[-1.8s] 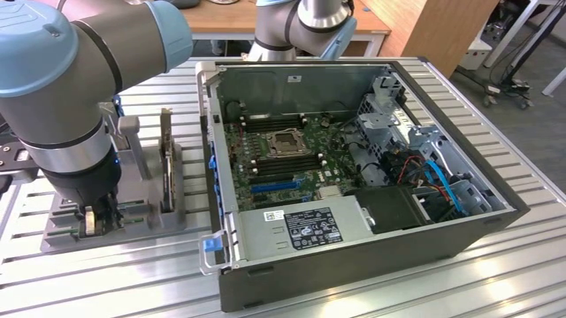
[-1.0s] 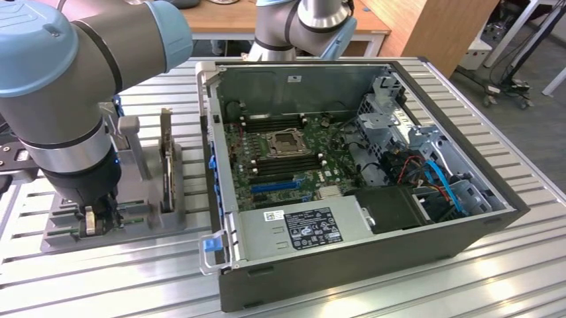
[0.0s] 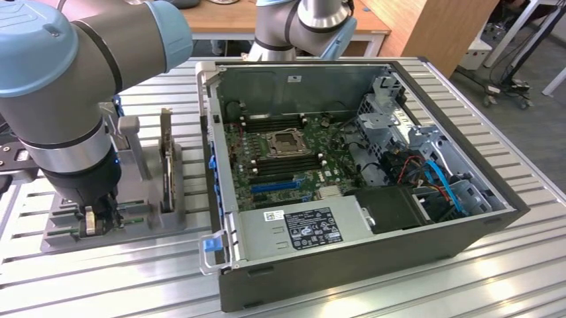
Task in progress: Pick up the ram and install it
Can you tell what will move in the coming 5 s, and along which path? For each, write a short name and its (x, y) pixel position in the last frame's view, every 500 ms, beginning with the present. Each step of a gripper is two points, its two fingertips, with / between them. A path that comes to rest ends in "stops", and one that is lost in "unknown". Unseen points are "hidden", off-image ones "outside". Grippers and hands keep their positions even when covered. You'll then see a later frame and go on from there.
green RAM stick: (96, 228) (96, 228) (95, 227) (95, 226) (94, 225) (92, 221) (88, 216) (85, 211) (81, 205) (77, 199) (73, 193)
gripper: (112, 224)/(112, 225) (112, 224)/(112, 225) (112, 224)/(112, 225) (112, 223)/(112, 224) (110, 220)/(110, 221) (108, 216)/(108, 217) (106, 211)/(106, 212) (103, 205)/(103, 206) (100, 199)/(99, 199) (96, 192)/(96, 193) (93, 186)/(93, 187)

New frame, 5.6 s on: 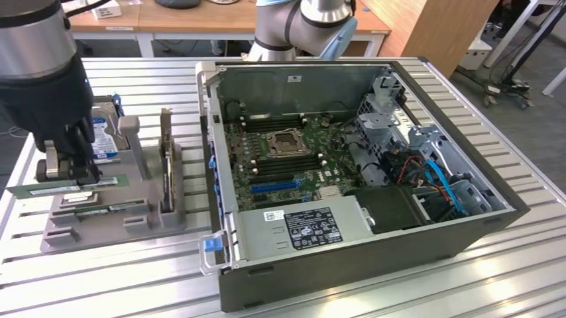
green RAM stick: (68, 186) (63, 181) (58, 175) (53, 170) (50, 164) (47, 159) (44, 154) (41, 150) (41, 146) (45, 144) (52, 143)
gripper: (90, 179)/(89, 180) (86, 173)/(86, 174) (83, 167)/(83, 168) (80, 161)/(80, 162) (77, 156)/(77, 156) (74, 150)/(74, 151) (72, 145)/(72, 145) (70, 140)/(69, 141) (67, 136)/(67, 137) (68, 135)/(68, 136) (77, 134)/(77, 135)

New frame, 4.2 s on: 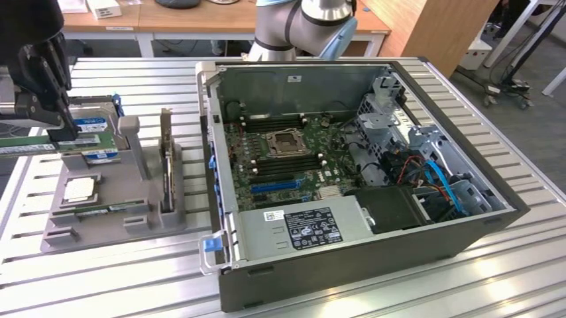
green RAM stick: (41, 145) (48, 144) (58, 143) (72, 142) (87, 141) (105, 139) (127, 137) (148, 136) (168, 135) (186, 133) (203, 132)
gripper: (67, 135)/(66, 136) (73, 134)/(72, 135) (80, 134)/(80, 135) (94, 133)/(93, 134) (113, 132)/(113, 132) (131, 130)/(131, 131) (151, 129)/(151, 130) (170, 128)/(170, 129) (190, 126)/(190, 127) (208, 125)/(209, 126) (226, 124)/(226, 125)

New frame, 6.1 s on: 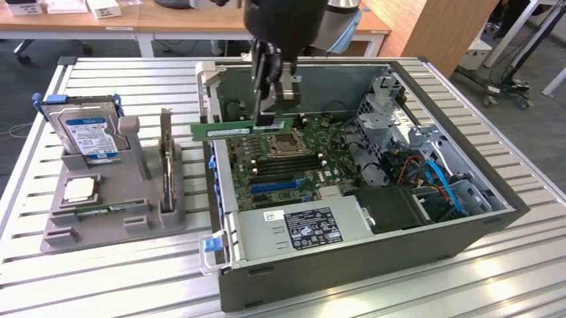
green RAM stick: (242, 129) (255, 128) (268, 126) (281, 125) (294, 124) (307, 123) (318, 123) (325, 122) (327, 119) (325, 115) (323, 111)
gripper: (261, 121)/(261, 122) (276, 120)/(276, 121) (289, 119)/(290, 120) (302, 119)/(302, 119) (314, 118)/(314, 118) (326, 117)/(326, 118) (338, 116)/(338, 117) (347, 115)/(347, 116) (347, 115)/(347, 116) (343, 110)/(344, 110) (340, 104)/(340, 105)

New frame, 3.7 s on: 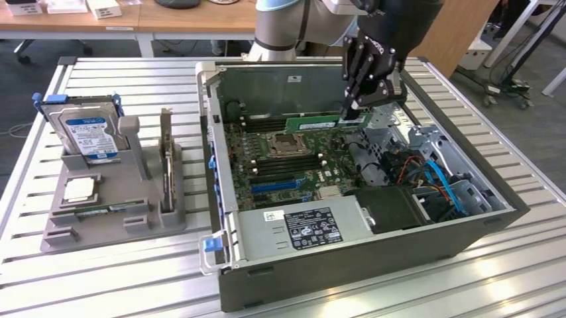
green RAM stick: (328, 122) (326, 118) (324, 114) (322, 110) (319, 104) (316, 100) (314, 97) (313, 95) (312, 96) (310, 100) (309, 104)
gripper: (347, 115)/(347, 116) (345, 113)/(346, 114) (342, 108)/(342, 108) (339, 102)/(339, 103) (335, 97)/(336, 98) (332, 93)/(333, 93) (330, 89)/(330, 89) (328, 87)/(329, 87) (328, 88)/(328, 88) (327, 93)/(327, 93) (325, 97)/(325, 98)

